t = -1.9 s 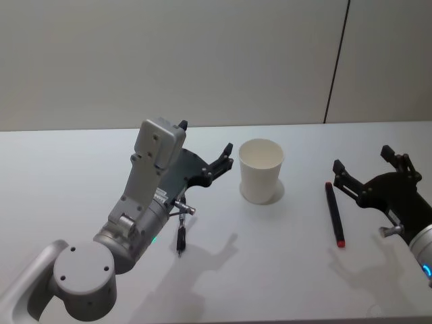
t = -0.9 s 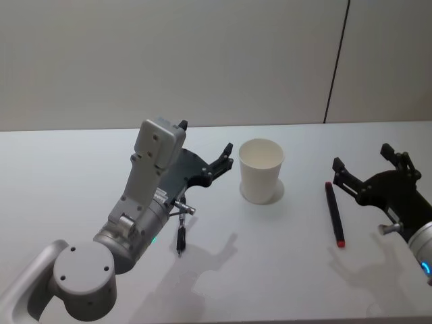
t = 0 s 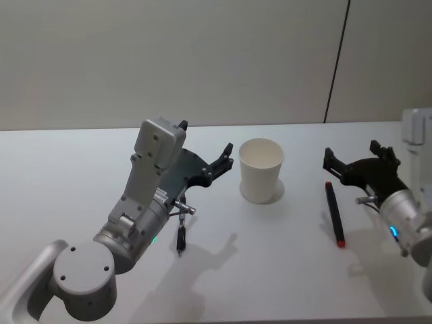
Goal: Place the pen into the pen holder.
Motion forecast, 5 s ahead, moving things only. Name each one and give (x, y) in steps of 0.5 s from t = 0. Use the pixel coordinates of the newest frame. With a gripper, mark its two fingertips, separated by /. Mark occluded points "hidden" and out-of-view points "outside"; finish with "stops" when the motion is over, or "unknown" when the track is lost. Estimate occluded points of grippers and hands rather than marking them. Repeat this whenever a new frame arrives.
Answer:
black marker with red ends: (335, 214) (335, 214) (335, 214) (331, 214) (328, 214) (326, 207) (324, 183) (318, 154) (307, 126) (287, 106) (268, 107)
robot's right gripper: (327, 152)/(370, 144) (316, 169)/(357, 164) (310, 188)/(349, 185) (312, 203)/(342, 201) (319, 208)/(331, 208) (319, 201)/(327, 201) (318, 177)/(325, 176) (313, 147)/(321, 145) (301, 119)/(309, 116) (278, 100)/(286, 96) (258, 102)/(265, 98)

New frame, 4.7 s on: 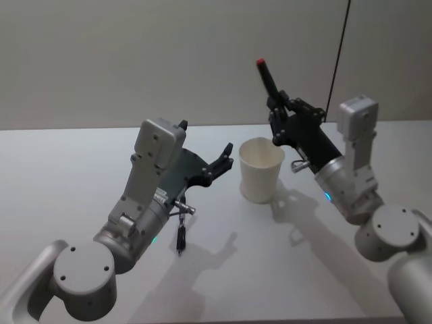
black marker with red ends: (279, 104) (261, 109) (255, 113) (261, 135) (267, 156) (257, 155) (264, 155) stops
robot's right gripper: (270, 100)/(277, 96) (252, 104)/(259, 100) (246, 109)/(252, 105) (242, 112)/(253, 106) (236, 116)/(262, 101) (234, 111)/(269, 92) (239, 85)/(276, 69) (251, 75)/(290, 61) (285, 74)/(327, 61) (327, 86)/(373, 77) (353, 102)/(400, 94)

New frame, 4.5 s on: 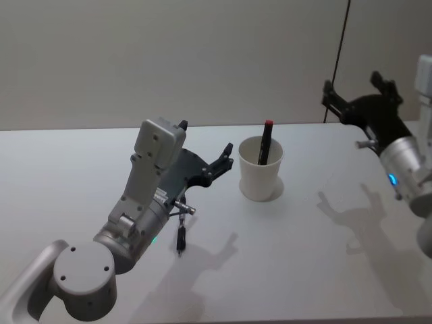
robot's left gripper: (183, 125)/(226, 147) (183, 125)/(226, 147) (181, 128)/(224, 150) (168, 147)/(210, 163) (156, 177)/(196, 187) (151, 198)/(189, 207) (150, 210)/(185, 219) (157, 218)/(178, 224) (163, 223)/(180, 228) (169, 225)/(181, 229) (175, 226)/(181, 228)
robot's right gripper: (327, 86)/(373, 77) (353, 102)/(400, 94) (361, 107)/(408, 100) (363, 109)/(411, 101) stops

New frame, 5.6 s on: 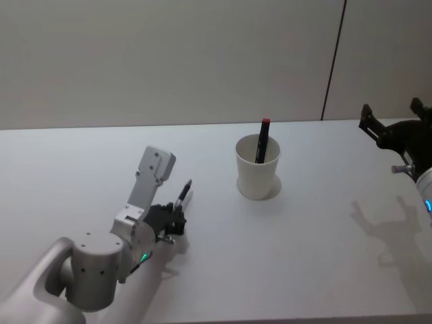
black and silver ballpoint pen: (175, 208) (165, 172) (170, 145) (182, 128) (198, 119) (212, 114) (223, 115) (231, 116) stops
robot's left gripper: (171, 210)/(177, 212) (159, 172)/(165, 174) (162, 142)/(169, 144) (171, 129)/(178, 132) (185, 119)/(192, 123) (208, 118)/(214, 123) (217, 121)/(223, 126) (220, 122)/(226, 127) stops
robot's right gripper: (364, 109)/(412, 102) (364, 109)/(412, 102) (364, 109)/(412, 102) (364, 109)/(412, 102) (364, 109)/(412, 102) (364, 109)/(411, 102) (352, 108)/(397, 99) (335, 109)/(376, 96) (311, 115)/(345, 99) (283, 115)/(310, 102) (264, 111)/(288, 102)

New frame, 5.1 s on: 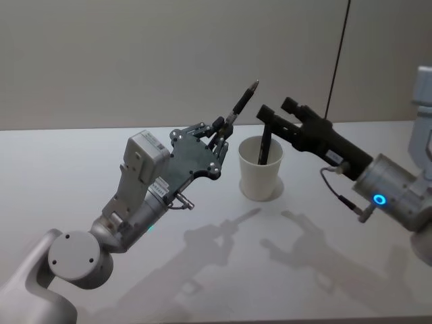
black and silver ballpoint pen: (232, 117) (232, 117) (232, 117) (232, 117) (233, 116) (236, 115) (243, 112) (256, 109) (270, 105) (274, 112) (272, 136)
robot's left gripper: (221, 122)/(227, 127) (221, 122)/(227, 127) (221, 122)/(227, 127) (221, 122)/(227, 127) (221, 122)/(227, 127) (216, 115)/(235, 131) (207, 109)/(244, 139) stops
robot's right gripper: (260, 111)/(283, 103) (243, 108)/(266, 101) (229, 104)/(251, 98) (226, 101)/(240, 98) (233, 98)/(237, 97) (236, 95)/(240, 94) (241, 90)/(245, 89) (257, 79)/(262, 78) (276, 74)/(282, 72) (275, 90)/(281, 87) (271, 98)/(277, 96)

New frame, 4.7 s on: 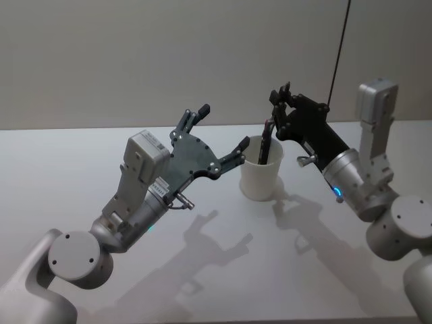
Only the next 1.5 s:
black and silver ballpoint pen: (273, 118) (272, 148) (277, 159) (278, 160)
robot's right gripper: (273, 94)/(278, 92) (268, 101)/(275, 98) (255, 108)/(278, 98) (248, 113)/(285, 96)

